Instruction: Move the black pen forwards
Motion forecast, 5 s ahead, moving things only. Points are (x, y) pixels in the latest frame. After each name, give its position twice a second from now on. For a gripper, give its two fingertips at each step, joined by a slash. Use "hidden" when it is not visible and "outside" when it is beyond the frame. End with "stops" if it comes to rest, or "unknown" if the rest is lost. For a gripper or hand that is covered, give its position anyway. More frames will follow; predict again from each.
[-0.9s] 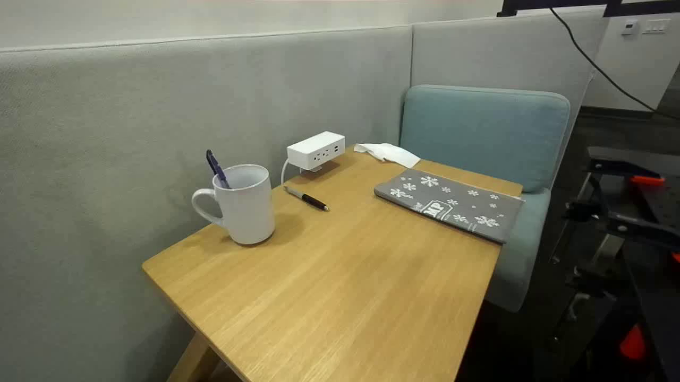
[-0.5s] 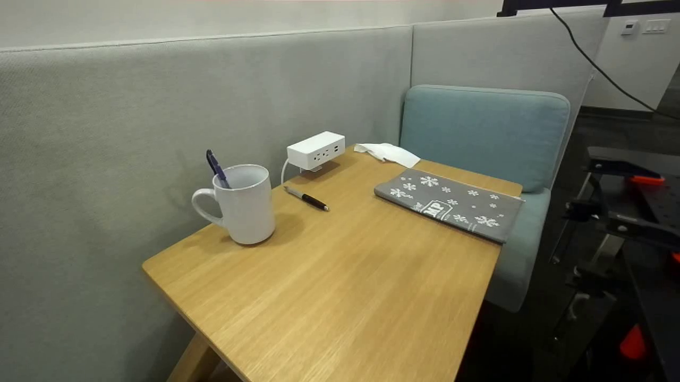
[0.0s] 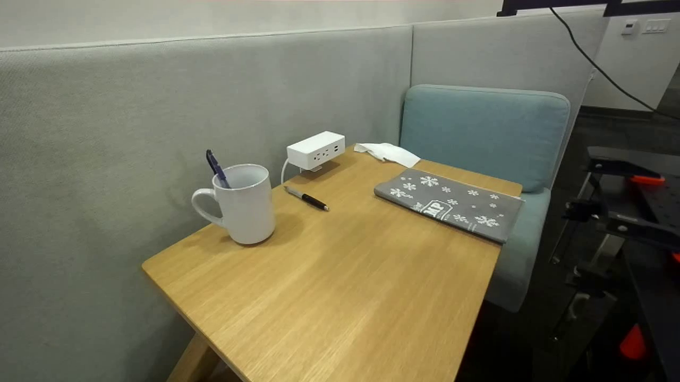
black and silver pen: (307, 198) (307, 198) (307, 198) (307, 198) (307, 198) (307, 198) (308, 198) (309, 196) (299, 180) (317, 146) (351, 132)
gripper: outside (394, 35)/(367, 29) (379, 50)/(349, 46) (362, 107)/(328, 110) (341, 153)/(309, 160) (329, 176)/(298, 187) (320, 186)/(297, 196) (310, 190)/(304, 193) (296, 183)/(291, 184) (308, 143)/(302, 145) (357, 128)/(351, 131)

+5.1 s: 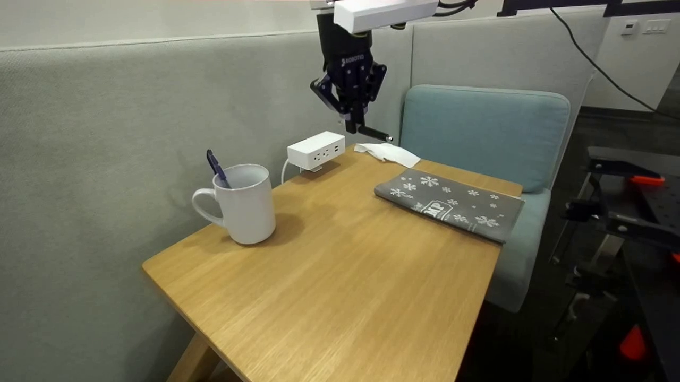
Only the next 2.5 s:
black and silver pen: (360, 129) (382, 167) (400, 197) (415, 224) (430, 251) (442, 252)
gripper: (357, 130)/(351, 132) (371, 160)/(365, 162) (414, 197)/(407, 198) (420, 218)/(413, 218) (418, 225)/(393, 226) (426, 210)/(381, 216)

